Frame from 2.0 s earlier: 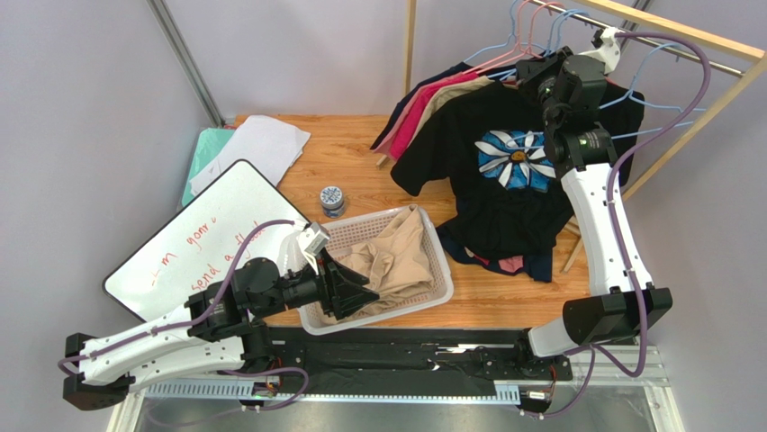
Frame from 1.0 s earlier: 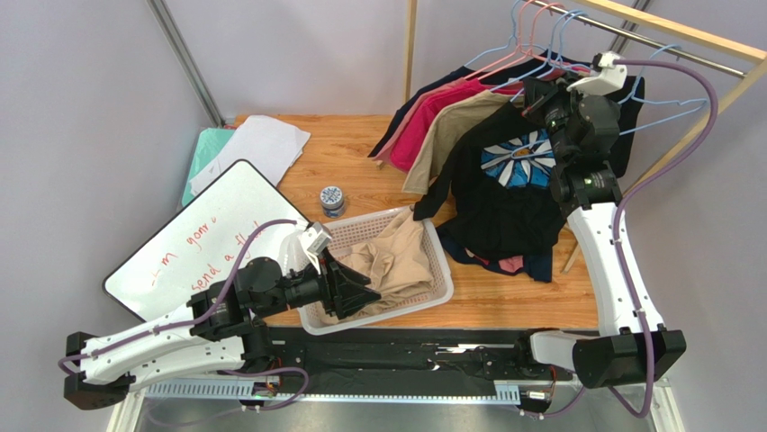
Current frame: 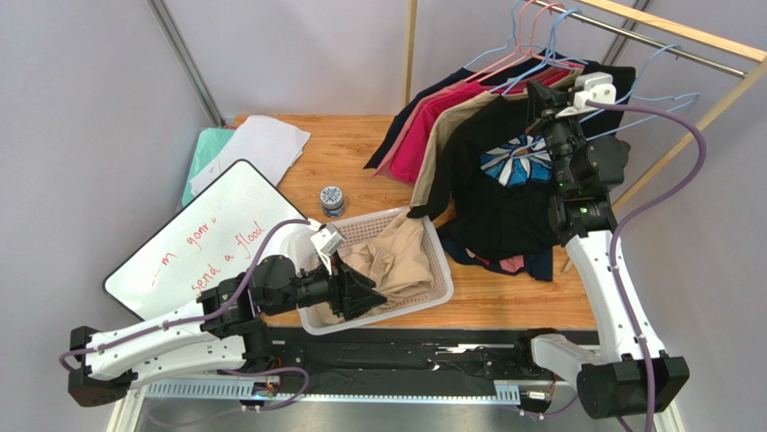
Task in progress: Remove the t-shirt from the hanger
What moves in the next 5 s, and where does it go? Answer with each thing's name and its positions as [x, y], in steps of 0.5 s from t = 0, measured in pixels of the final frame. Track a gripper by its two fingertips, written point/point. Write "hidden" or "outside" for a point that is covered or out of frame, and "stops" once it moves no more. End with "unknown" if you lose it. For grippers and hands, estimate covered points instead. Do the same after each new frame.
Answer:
robot's right gripper: [532, 80]/[532, 80] [537, 63]/[558, 67] [519, 80]/[537, 91] [516, 77]/[525, 83] [510, 73]/[517, 78] [512, 73]/[514, 75] [509, 63]/[513, 66] [515, 73]/[515, 73] [519, 73]/[519, 73] [510, 74]/[510, 74] [515, 89]/[515, 89]

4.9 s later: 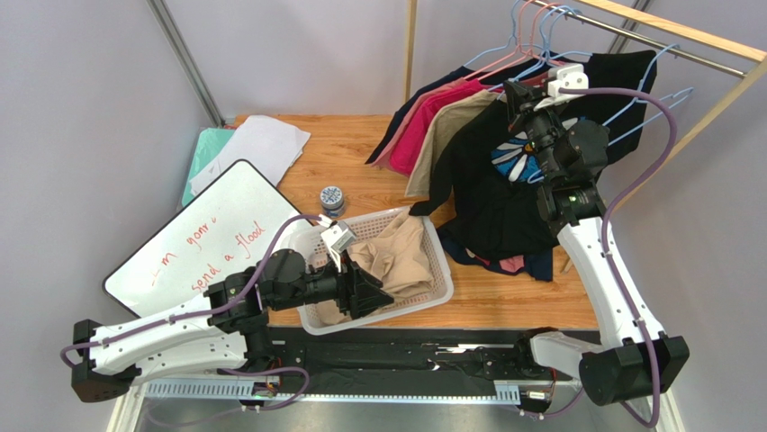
black t-shirt with flower print: [527, 166] [524, 189] [523, 190] [518, 190] [511, 196] [500, 202] [482, 208] [477, 214] [490, 219] [489, 212] [434, 195]
light blue wire hanger: [555, 74] [568, 105] [573, 105] [561, 108] [557, 119] [562, 126] [551, 144] [537, 152] [529, 161] [551, 154] [549, 153]
robot's left gripper: [383, 284]/[394, 298] [400, 258]/[412, 274] [427, 210]/[447, 233] [435, 187]/[458, 205] [437, 216]/[441, 218] [416, 201]/[416, 201] [383, 201]/[383, 201] [405, 207]/[405, 207] [449, 189]/[449, 189] [449, 177]/[449, 177] [400, 87]/[400, 87]
robot's right gripper: [511, 81]/[511, 81] [524, 116]/[524, 116] [530, 114]/[530, 114] [514, 118]/[514, 118] [511, 126]/[511, 126] [520, 126]/[520, 126] [541, 133]/[541, 133] [526, 133]/[526, 133] [517, 147]/[517, 147] [560, 148]/[560, 148] [524, 144]/[524, 144]

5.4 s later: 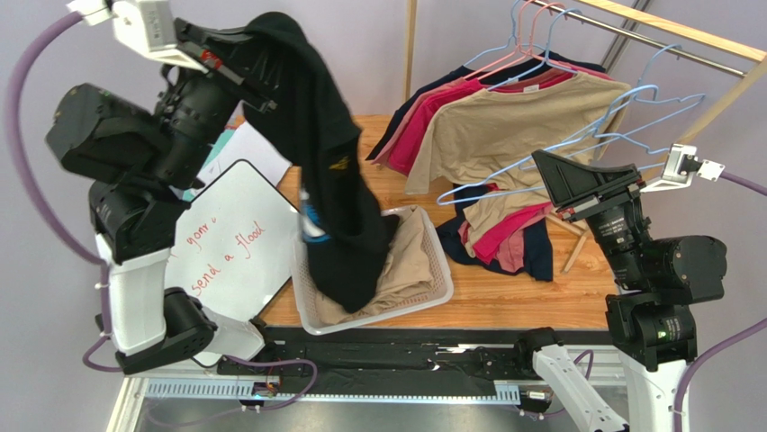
black t-shirt with flower print: [326, 170] [331, 168] [328, 168] [330, 198] [345, 225] [357, 240] [348, 227] [351, 242] [357, 258] [360, 264] [361, 268]
light blue wire hanger: [561, 160] [557, 163] [550, 163] [543, 163] [542, 164] [542, 164] [542, 164] [542, 164] [538, 164] [533, 164] [525, 163]
robot's left gripper: [287, 20]/[287, 20] [317, 30]/[317, 30] [312, 38]/[312, 38] [314, 82]/[314, 82] [355, 119]/[355, 119] [384, 139]/[384, 139] [327, 115]/[327, 115] [354, 143]/[354, 143] [375, 239]/[375, 239] [382, 278]/[382, 278] [359, 261]/[375, 271]
robot's right gripper: [537, 150]/[537, 150] [528, 152]/[528, 152] [526, 151]/[526, 151] [516, 151]/[516, 151] [515, 152]/[515, 152] [515, 152]/[515, 152] [515, 152]/[515, 152] [515, 153]/[515, 153] [513, 153]/[513, 153] [506, 155]/[506, 155] [494, 157]/[494, 157]

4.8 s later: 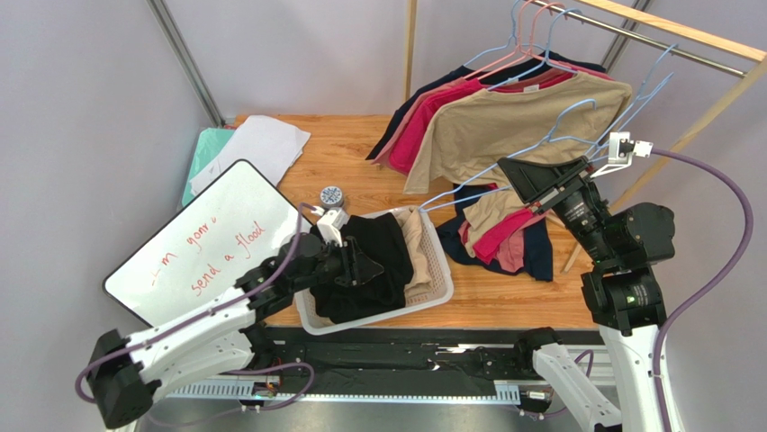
light blue wire hanger: [530, 164] [519, 162] [508, 160] [501, 156] [513, 156] [519, 154] [527, 158] [535, 164] [538, 164] [538, 161] [557, 153]
robot's left gripper: [372, 266]/[381, 268] [364, 236]/[374, 256] [412, 196]/[429, 216] [402, 191]/[423, 209] [448, 215]/[454, 222] [462, 220]/[462, 220] [475, 227]/[475, 227] [483, 231]/[483, 231] [488, 233]/[488, 233] [458, 228]/[476, 240] [419, 235]/[435, 247]
robot's right gripper: [501, 158]/[501, 158] [490, 160]/[490, 160] [479, 164]/[479, 164] [472, 159]/[472, 159] [482, 173]/[482, 173] [482, 195]/[491, 192] [474, 202]/[487, 200] [475, 198]/[483, 197] [480, 195]/[480, 195] [483, 195]/[483, 195] [500, 178]/[500, 178]

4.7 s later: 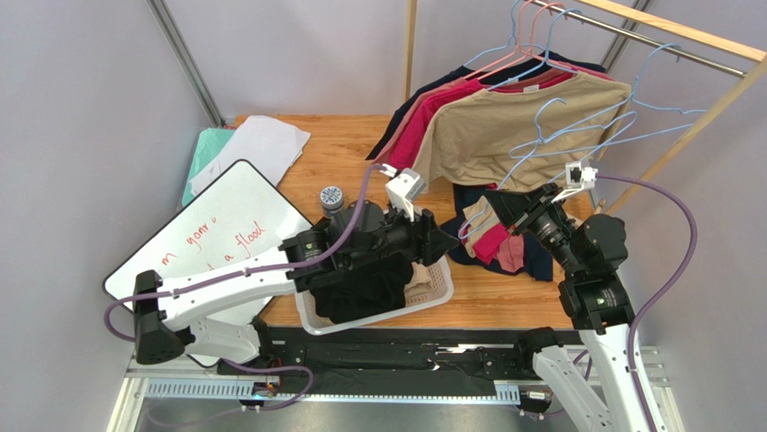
light blue wire hanger: [542, 160] [568, 148] [594, 135] [615, 122] [625, 112] [626, 108] [626, 110] [627, 114] [624, 121] [627, 119] [622, 125]
robot's left gripper: [440, 229]/[457, 240] [414, 237]/[430, 248] [408, 243]/[424, 254] [405, 245]/[422, 256] [404, 246]/[421, 257] [404, 247]/[420, 258] [405, 248]/[421, 259] [405, 250]/[421, 261] [403, 257]/[418, 269] [388, 257]/[402, 270] [370, 260]/[383, 271]
robot's right gripper: [486, 190]/[486, 190] [510, 174]/[510, 174] [541, 152]/[541, 152] [555, 137]/[555, 137] [565, 126]/[565, 126] [576, 122]/[576, 122] [573, 127]/[573, 127] [569, 131]/[572, 140] [556, 156]/[587, 177] [500, 201]/[542, 205] [410, 260]/[444, 247]

